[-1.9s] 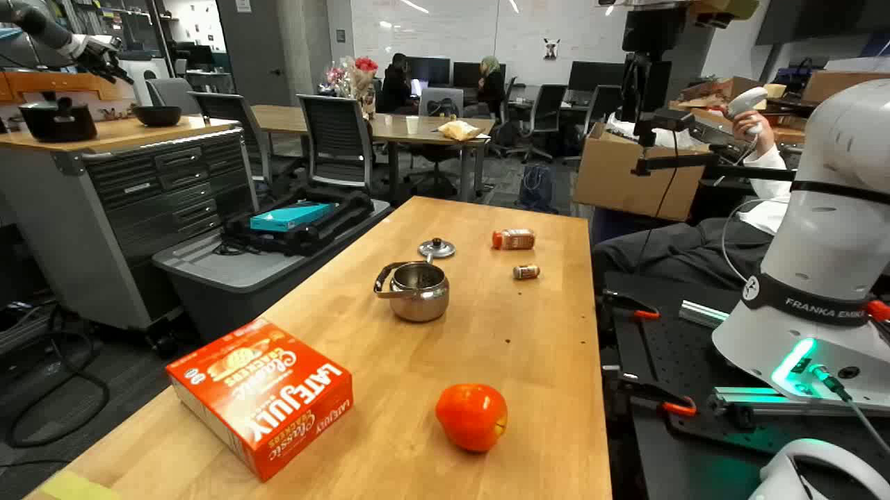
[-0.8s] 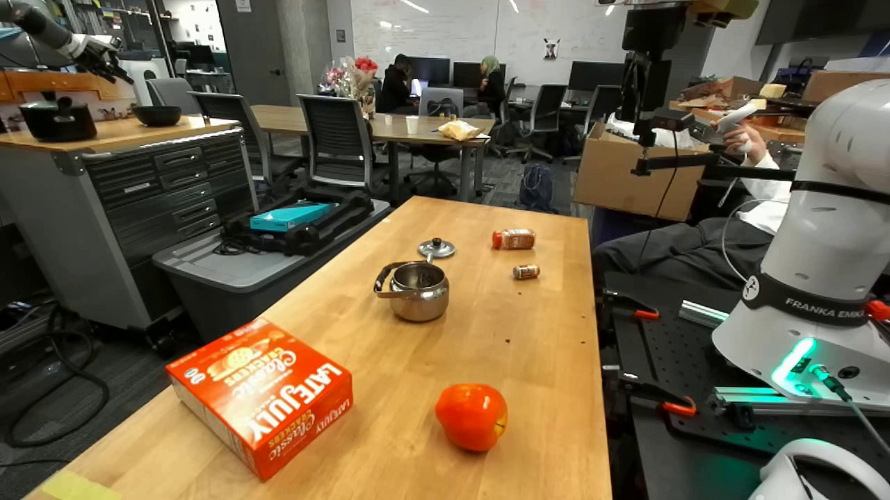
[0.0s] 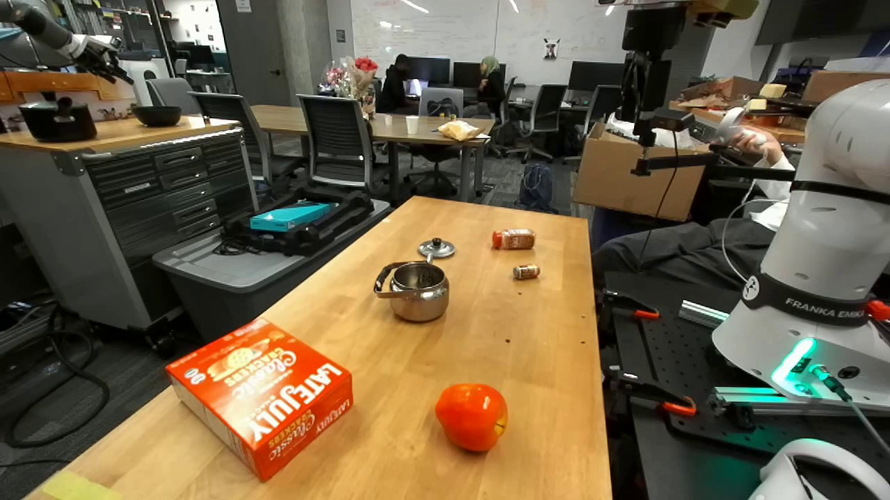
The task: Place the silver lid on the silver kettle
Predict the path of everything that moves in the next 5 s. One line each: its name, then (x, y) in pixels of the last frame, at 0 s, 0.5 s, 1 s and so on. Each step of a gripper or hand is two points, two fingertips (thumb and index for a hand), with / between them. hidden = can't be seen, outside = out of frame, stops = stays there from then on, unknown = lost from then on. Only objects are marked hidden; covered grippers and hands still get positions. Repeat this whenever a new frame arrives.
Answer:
white VR controller: (734, 131) (793, 108) (763, 118) (747, 112) (707, 114) (693, 123) (673, 138) (652, 156) (647, 166) (645, 184) (643, 197)
human hand: (744, 132)/(731, 143) (794, 113)/(775, 123) (765, 122)/(744, 131) (747, 117)/(728, 126) (710, 118)/(694, 128) (697, 129)/(682, 137) (677, 143)/(663, 151) (657, 162)/(644, 168) (652, 173)/(638, 178) (650, 185)/(636, 192) (650, 198)/(634, 204)
gripper: (625, 119)/(638, 133) (625, 119)/(638, 133) (625, 120)/(638, 134) (613, 111)/(622, 125) (591, 91)/(594, 101) (556, 84)/(553, 92) (522, 93)/(516, 102) (493, 105)/(483, 115) (468, 113)/(454, 122) (457, 133)/(441, 143) (457, 161)/(439, 172)

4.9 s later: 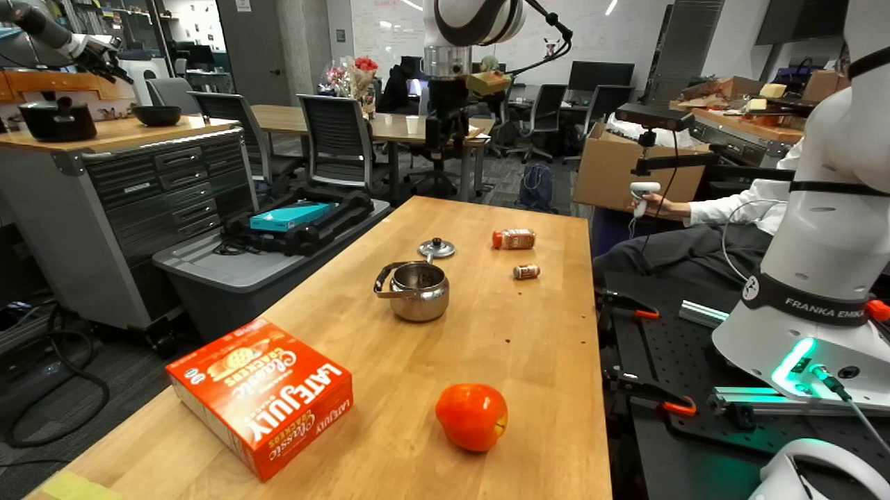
white VR controller: (642, 196) (645, 202) (644, 209) (643, 216) (641, 223) (641, 231) (641, 234) (641, 237) (640, 240) stops
human hand: (649, 197)/(634, 203) (651, 202)/(634, 209) (651, 210)/(634, 216) (650, 217)/(634, 223) (649, 223)/(634, 229) (649, 231)/(634, 237) (649, 235)/(634, 241) (649, 238)/(634, 244) (648, 241)/(633, 247) stops
gripper: (458, 158)/(440, 170) (452, 170)/(432, 181) (455, 176)/(435, 187) (457, 184)/(436, 193) (455, 192)/(434, 202) (454, 203)/(433, 214) (455, 215)/(435, 227) (454, 217)/(435, 230) (455, 220)/(435, 234) (453, 223)/(434, 238) (452, 227)/(433, 242)

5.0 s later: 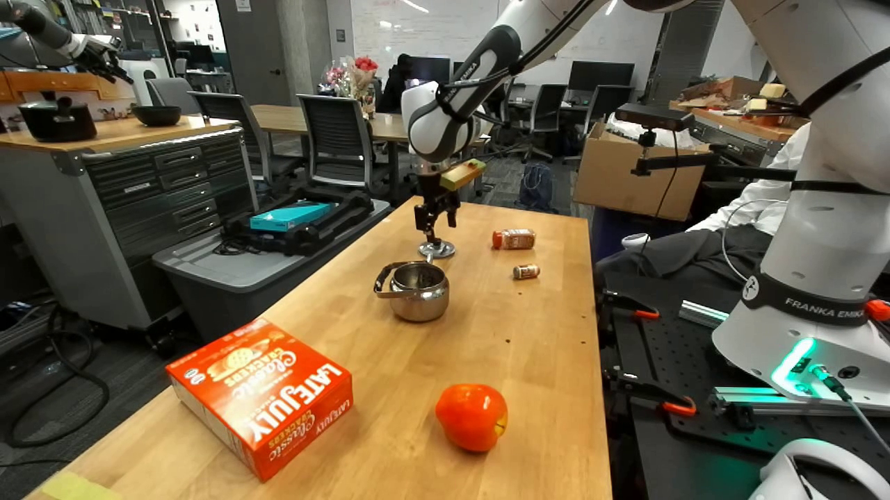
silver lid: (437, 249) (437, 249) (437, 249) (438, 247) (440, 245) (439, 242) (430, 225) (429, 196) (438, 176) (444, 175) (448, 178)
white VR controller: (636, 244) (636, 246) (636, 247) (636, 246) (636, 244) (639, 232) (653, 201) (666, 182) (673, 180) (681, 181) (698, 152)
human hand: (644, 246)/(630, 251) (644, 247)/(630, 253) (644, 248)/(630, 254) (644, 248)/(630, 253) (645, 246)/(631, 251) (647, 232)/(632, 239) (659, 200)/(645, 207) (673, 178)/(659, 185) (680, 175)/(666, 183) (688, 175)/(674, 184) (701, 150)/(687, 158)
gripper: (452, 227)/(433, 242) (452, 227)/(434, 243) (453, 228)/(435, 244) (451, 232)/(437, 245) (445, 237)/(440, 242) (445, 236)/(440, 241) (436, 219)/(431, 225) (433, 187)/(427, 192) (446, 166)/(442, 170) stops

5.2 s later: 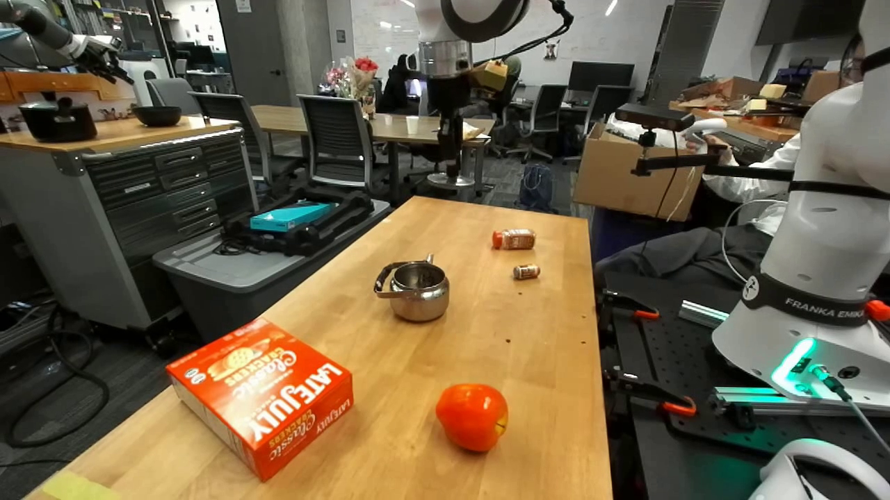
silver lid: (451, 179) (463, 177) (465, 179) (464, 181) (463, 184) (456, 194) (451, 213) (441, 226) (434, 237) (429, 250) (423, 258)
white VR controller: (706, 135) (727, 88) (735, 81) (739, 83) (743, 86) (747, 96) (744, 105) (744, 111) (744, 119) (743, 122) (738, 128)
human hand: (706, 135)/(693, 142) (725, 92)/(709, 98) (732, 85)/(715, 90) (736, 88)/(720, 92) (741, 90)/(724, 94) (742, 98)/(726, 104) (738, 108)/(722, 113) (738, 114)/(720, 120) (737, 122)/(719, 127) (736, 125)/(718, 129) (731, 131)/(715, 136)
gripper: (455, 169)/(454, 174) (469, 167)/(468, 172) (469, 167)/(469, 173) (469, 167)/(469, 173) (467, 173)/(467, 178) (459, 182)/(459, 188) (453, 201)/(455, 209) (441, 213)/(443, 220) (436, 225)/(439, 232) (430, 238)/(434, 246) (422, 245)/(427, 253)

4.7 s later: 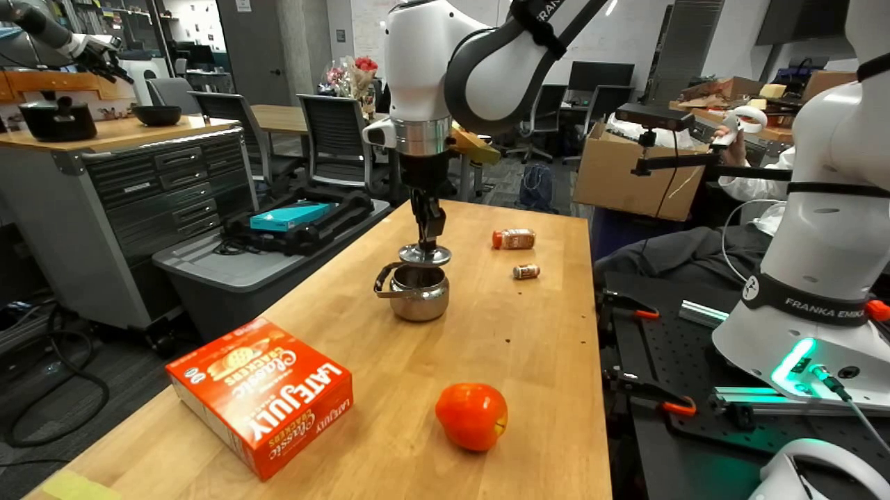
silver lid: (426, 253) (421, 261) (413, 264) (413, 268) (413, 272) (415, 272) (422, 272) (429, 272) (437, 277) (443, 280) (445, 281)
silver kettle: (416, 290) (416, 290) (416, 290) (416, 290) (416, 290) (416, 290) (420, 290) (425, 289) (434, 292) (440, 296) (441, 297)
white VR controller: (740, 125) (737, 131) (730, 138) (741, 132) (752, 126) (748, 136) (753, 142) (760, 145) (760, 134) (766, 112) (773, 93)
human hand: (733, 128)/(716, 133) (730, 134)/(713, 138) (726, 140)/(711, 146) (736, 134)/(719, 140) (745, 129)/(728, 134) (743, 139)/(726, 144) (748, 145)/(731, 149) (756, 149)/(738, 153) (756, 137)/(738, 142) (761, 115)/(742, 121) (768, 97)/(747, 104)
gripper: (425, 241)/(429, 248) (422, 249)/(426, 257) (413, 251)/(417, 260) (412, 256)/(416, 265) (412, 258)/(416, 267) (414, 259)/(418, 268) (419, 256)/(423, 265) (429, 260)/(433, 268) (435, 259)/(443, 274) (435, 247)/(450, 275) (438, 229)/(452, 256)

